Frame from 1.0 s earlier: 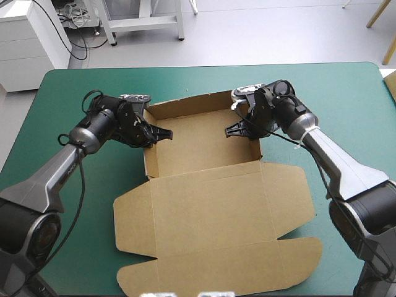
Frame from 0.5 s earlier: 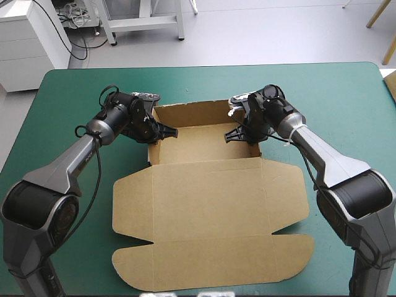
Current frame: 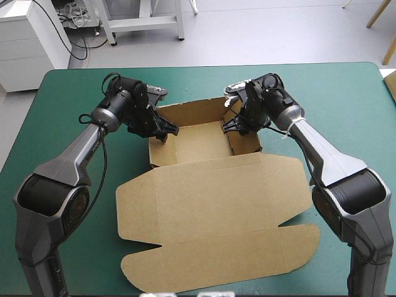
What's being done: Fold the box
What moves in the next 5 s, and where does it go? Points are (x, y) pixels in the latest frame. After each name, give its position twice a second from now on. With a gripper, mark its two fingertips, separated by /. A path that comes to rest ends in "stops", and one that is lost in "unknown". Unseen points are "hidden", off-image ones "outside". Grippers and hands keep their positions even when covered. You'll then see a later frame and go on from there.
brown cardboard box: (213, 198) (213, 198) (213, 198) (213, 198) (213, 198) (246, 186) (296, 178) (343, 173) stops
left gripper: (155, 139)/(165, 140) (135, 105)/(146, 112) (116, 92)/(126, 101) (97, 178)/(100, 180) (90, 220)/(93, 223) (88, 227)/(92, 230) stops
right gripper: (243, 134)/(253, 132) (247, 124)/(256, 123) (250, 118)/(257, 116) (246, 126)/(255, 124) (246, 131)/(252, 129) (280, 124)/(285, 123) outside outside outside outside (361, 173)/(364, 171)

